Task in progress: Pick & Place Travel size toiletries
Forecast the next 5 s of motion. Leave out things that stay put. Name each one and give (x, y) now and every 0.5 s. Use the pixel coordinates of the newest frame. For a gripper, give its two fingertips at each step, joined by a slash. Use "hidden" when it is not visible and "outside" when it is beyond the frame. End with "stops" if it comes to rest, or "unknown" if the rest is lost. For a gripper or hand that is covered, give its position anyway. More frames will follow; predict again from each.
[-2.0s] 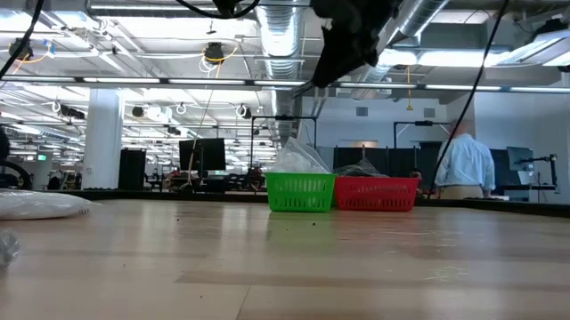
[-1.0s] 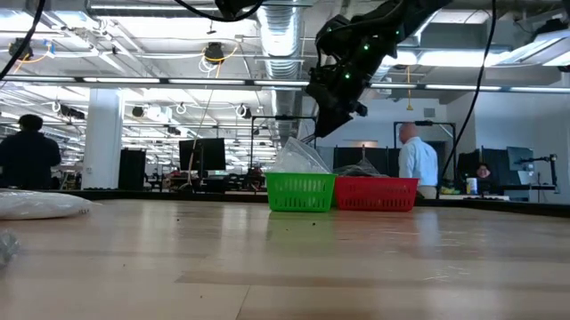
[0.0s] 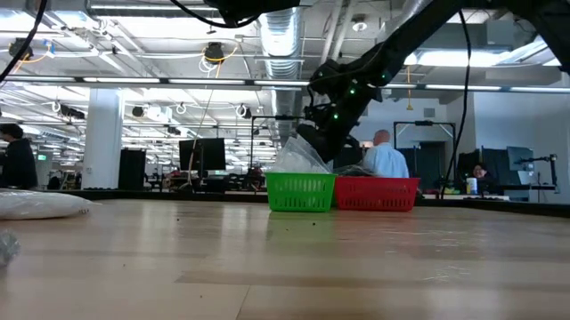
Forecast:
white vanity pack bag: (36, 204) (36, 204) (36, 204) (36, 204) (36, 204) (36, 204) (36, 204) (38, 203) (38, 201) (44, 198) (74, 186)
robot's left gripper: outside outside (289, 34)/(290, 24) (210, 90)/(213, 82) (136, 119)/(141, 112) (68, 142)/(74, 137) outside outside outside outside (12, 175)/(12, 175)
robot's right gripper: (310, 169)/(312, 169) (305, 167)/(309, 167) (300, 165)/(305, 166) (300, 166)/(305, 166) (295, 153)/(300, 154) (286, 126)/(290, 127) (276, 116)/(279, 118) stops

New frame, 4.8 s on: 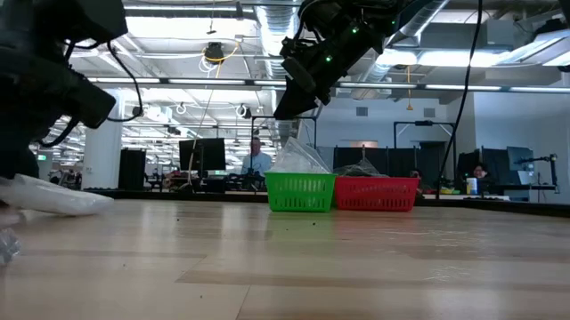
white vanity pack bag: (53, 196) (105, 171) (156, 145) (203, 122) (223, 112) (236, 108) (241, 112) (246, 117) (263, 121) (289, 132) (302, 148)
robot's left gripper: outside (53, 151)/(53, 151) (119, 121)/(119, 121) (179, 108)/(179, 108) (204, 102)/(204, 102) (221, 86)/(221, 86) (228, 78)/(228, 78) stops
robot's right gripper: (275, 117)/(279, 118) (273, 116)/(276, 117) (263, 105)/(265, 106) (261, 102)/(263, 103) (258, 96)/(258, 96) (255, 92)/(255, 92) (256, 93)/(256, 93) (257, 95)/(257, 95) (273, 113)/(273, 113) (306, 104)/(306, 104) (316, 135)/(316, 135)

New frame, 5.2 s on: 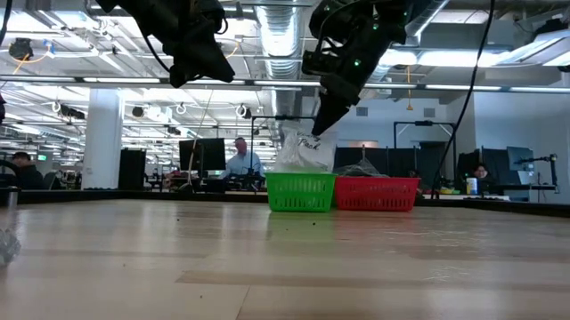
white vanity pack bag: (305, 155) (304, 160) (303, 165) (302, 171) stops
robot's left gripper: (232, 80)/(233, 77) (234, 78)/(235, 76) (234, 78)/(235, 75) (234, 78)/(235, 75) (234, 77)/(234, 74) (220, 55)/(219, 52) (165, 92)/(157, 85) (146, 133)/(119, 121) (126, 131)/(74, 118) (124, 176)/(59, 173) (106, 186)/(19, 184)
robot's right gripper: (314, 135)/(314, 135) (309, 158)/(309, 158) (308, 157)/(308, 157) (307, 156)/(308, 155) (303, 145)/(305, 143) (298, 131)/(300, 130) (303, 125)/(303, 125) stops

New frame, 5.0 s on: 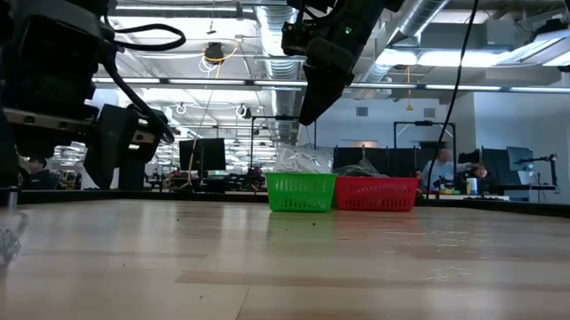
crinkled clear toiletry packet: (2, 250) (2, 250) (2, 250) (6, 252) (17, 255) (24, 256) (68, 226) (170, 147) (225, 93) (252, 79) (261, 87)
robot's left gripper: (106, 186)/(19, 184) (81, 220)/outside (62, 218)/outside (57, 254)/outside (26, 272)/(3, 277) (31, 273)/(7, 277) (70, 230)/(52, 231) (156, 160)/(146, 160) (214, 98)/(208, 97) (235, 87)/(233, 85) (246, 103)/(245, 102)
robot's right gripper: (302, 124)/(304, 125) (302, 123)/(304, 125) (301, 123)/(303, 124) (299, 122)/(301, 123) (299, 122)/(301, 123) (297, 121)/(299, 122) (297, 121)/(299, 122) (291, 118)/(294, 119) (281, 110)/(284, 113) (267, 100)/(271, 103) (252, 82)/(257, 85)

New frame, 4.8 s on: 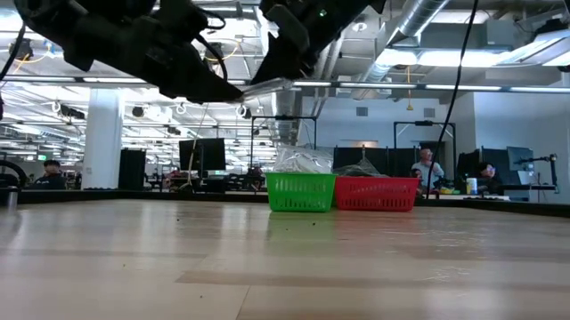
crinkled clear toiletry packet: (261, 90) (260, 82) (256, 85) (256, 84) (257, 76) (259, 70) (260, 75) (261, 81) (272, 94) (289, 111) (298, 134)
robot's left gripper: (244, 99)/(243, 97) (248, 86)/(248, 85) (242, 77)/(241, 76) (241, 77)/(241, 76) (242, 70)/(242, 68) (244, 60)/(244, 58) (244, 60)/(244, 58) (245, 60)/(244, 58) (243, 63)/(244, 59) (242, 53)/(242, 48) (242, 50)/(242, 44)
robot's right gripper: (255, 88)/(259, 91) (249, 70)/(253, 73) (252, 73)/(256, 76) (252, 71)/(254, 73) (254, 76)/(257, 78) (255, 79)/(258, 81) (257, 80)/(258, 81) (259, 83)/(260, 84) (274, 102)/(276, 102) (292, 118)/(294, 118) (295, 123)/(297, 123)

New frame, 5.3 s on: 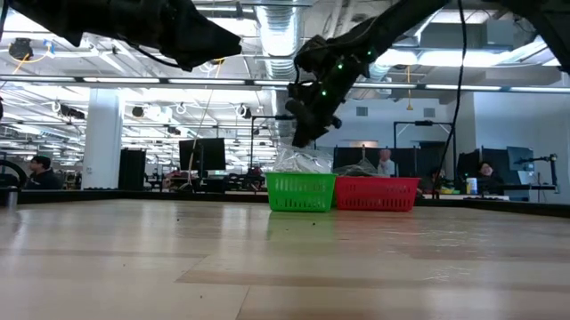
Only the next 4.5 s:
robot's left gripper: (242, 50)/(242, 43) (242, 49)/(242, 43) (242, 48)/(242, 42) (242, 48)/(242, 42) (242, 48)/(242, 42) (242, 48)/(242, 42) (236, 43)/(235, 37) (205, 57)/(204, 51) (184, 53)/(182, 47) (180, 72)/(178, 66)
robot's right gripper: (295, 146)/(297, 146) (296, 154)/(298, 155) (297, 161)/(299, 162) (297, 162)/(300, 162) (295, 161)/(301, 162) (292, 161)/(303, 162) (274, 144)/(283, 147) (266, 117)/(274, 120) (325, 93)/(330, 100) (385, 91)/(388, 98)

